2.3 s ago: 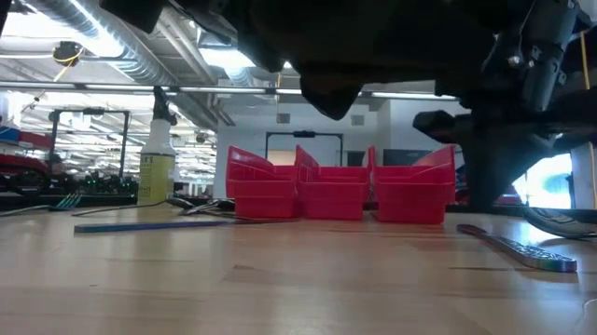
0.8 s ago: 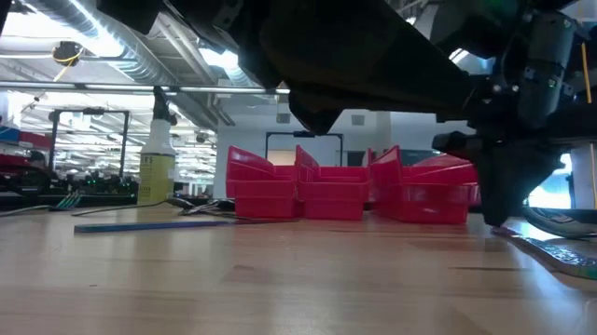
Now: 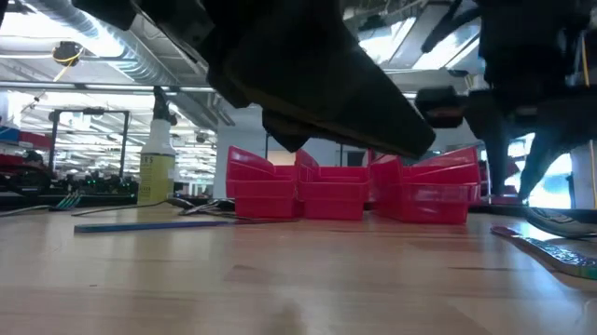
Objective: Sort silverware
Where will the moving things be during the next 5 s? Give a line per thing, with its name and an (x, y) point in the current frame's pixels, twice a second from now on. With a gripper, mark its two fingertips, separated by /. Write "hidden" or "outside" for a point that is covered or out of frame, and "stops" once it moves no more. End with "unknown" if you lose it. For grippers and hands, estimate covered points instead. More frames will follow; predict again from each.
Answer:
iridescent table knife: (547, 251) (547, 251) (547, 251) (547, 251) (544, 250) (538, 248) (533, 247) (528, 247) (524, 248) stops
robot's left gripper: (424, 139)/(424, 139) (423, 142)/(423, 142) (422, 143)/(422, 143) (422, 144)/(422, 144) (419, 147)/(419, 147) (409, 159)/(409, 159) (409, 159)/(409, 159) (409, 158)/(409, 158) (409, 159)/(409, 159) (402, 166)/(402, 166) (402, 165)/(402, 165)
robot's right gripper: (524, 187)/(507, 185) (541, 219)/(490, 210) (546, 238)/(519, 234) (542, 246)/(517, 242) (539, 251)/(515, 249) (531, 249)/(518, 248) (518, 230)/(510, 229) (524, 226)/(516, 225) (518, 237)/(489, 234) (512, 238)/(499, 237) (524, 245)/(507, 244)

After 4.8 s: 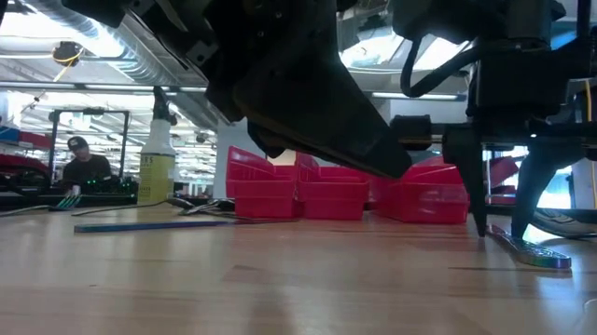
iridescent table knife: (523, 248) (523, 247) (522, 247) (524, 246) (528, 245) (533, 245) (523, 247) (521, 248) (521, 248) (508, 247) (497, 246)
robot's left gripper: (402, 166)/(402, 166) (402, 165)/(402, 165) (402, 165)/(402, 165) (392, 174)/(392, 174) (393, 175)/(393, 175) (404, 164)/(404, 164) (412, 156)/(412, 156) (411, 156)/(411, 156) (410, 157)/(410, 157) (400, 169)/(400, 169) (401, 168)/(401, 168)
robot's right gripper: (513, 244)/(486, 240) (526, 246)/(518, 245) (526, 246)/(519, 245) (528, 246)/(519, 245) (523, 231)/(515, 230) (528, 227)/(523, 227) (510, 211)/(507, 211) (519, 219)/(501, 218) (533, 236)/(485, 233) (526, 245)/(490, 242) (496, 244)/(490, 243)

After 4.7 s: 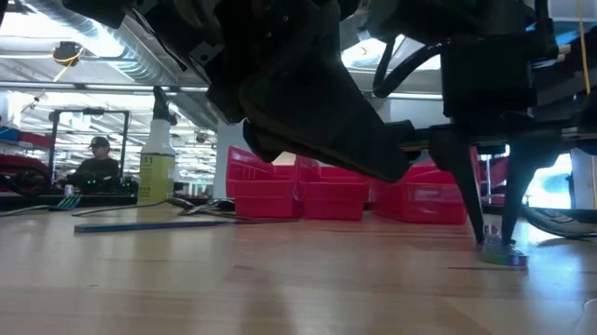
iridescent table knife: (499, 247) (495, 245) (492, 244) (489, 242) (486, 241) (484, 240) (466, 220) (437, 201) (411, 230) (402, 241) (402, 241)
robot's left gripper: (401, 169)/(401, 169) (401, 168)/(401, 168) (401, 168)/(401, 168) (388, 181)/(388, 181) (378, 204)/(381, 202) (362, 244)/(419, 210) (386, 241)/(450, 198) (382, 236)/(442, 197) (388, 230)/(447, 189) (390, 229)/(449, 189) (378, 234)/(438, 204)
robot's right gripper: (510, 244)/(494, 242) (497, 244)/(491, 243) (501, 228)/(495, 228) (499, 224)/(493, 223) (499, 222)/(493, 222) (498, 221)/(492, 221) (491, 219)/(485, 218) (458, 168)/(453, 168) (451, 158)/(446, 158) (447, 163)/(421, 160) (433, 203)/(380, 190)

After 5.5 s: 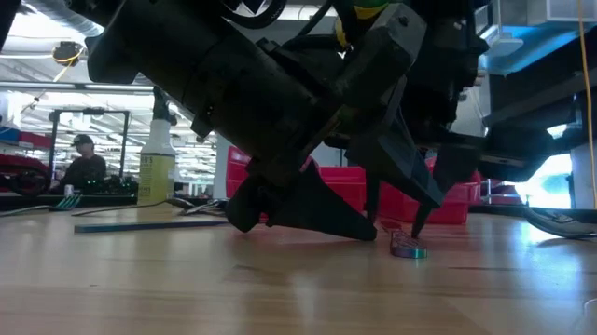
iridescent table knife: (403, 241) (395, 242) (393, 243) (402, 243) (424, 244) (425, 241) (428, 245) (431, 245) (437, 246) (447, 245) (441, 240)
robot's right gripper: (406, 227)/(371, 217) (417, 255)/(403, 253) (426, 257)/(421, 256) (431, 232)/(427, 232) (441, 227)/(437, 227) (425, 195)/(422, 195) (455, 209)/(444, 209) (467, 239)/(416, 235) (465, 244)/(449, 243) (463, 246)/(454, 245) (462, 230)/(454, 230)

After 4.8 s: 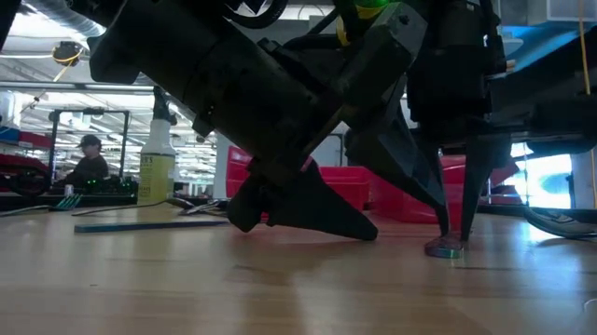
iridescent table knife: (448, 245) (431, 233) (442, 229) (461, 235) (455, 234) (419, 194) (408, 239) stops
robot's left gripper: (377, 232)/(437, 202) (377, 231)/(436, 203) (376, 230)/(435, 203) (378, 229)/(436, 203) (400, 232)/(459, 190) (390, 228)/(445, 192) (401, 222)/(457, 180) (387, 200)/(446, 162) (429, 152)/(433, 150) (436, 198)/(436, 198) (430, 196)/(430, 196)
robot's right gripper: (466, 246)/(457, 245) (445, 211)/(439, 211) (456, 208)/(452, 208) (474, 208)/(469, 208) (474, 207)/(469, 207) (442, 174)/(437, 174) (420, 149)/(416, 149) (440, 136)/(435, 137) (382, 94)/(380, 95) (389, 177)/(387, 176) (391, 206)/(391, 206)

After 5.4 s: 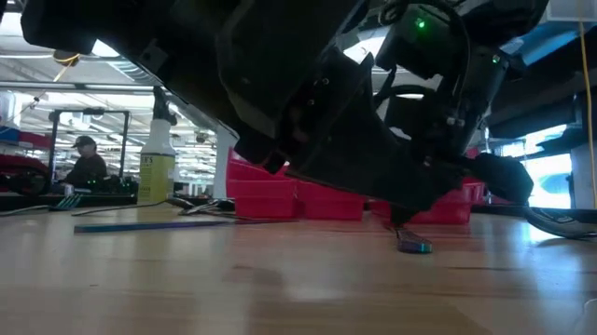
iridescent table knife: (408, 239) (410, 238) (439, 239) (448, 240) stops
robot's left gripper: (428, 196)/(428, 196) (423, 201)/(423, 201) outside (413, 138)/(434, 140) (382, 192)/(353, 186) (380, 191)/(367, 180) (368, 163)/(347, 161) (376, 179)/(344, 184) (386, 215)/(364, 226) (394, 252)/(380, 266) (382, 275)/(376, 283)
robot's right gripper: (397, 219)/(397, 219) (455, 222)/(455, 222) (485, 207)/(485, 207) (466, 93)/(451, 97) (463, 36)/(431, 57) (439, 42)/(416, 53) (411, 53)/(396, 61) (397, 58)/(393, 61) stops

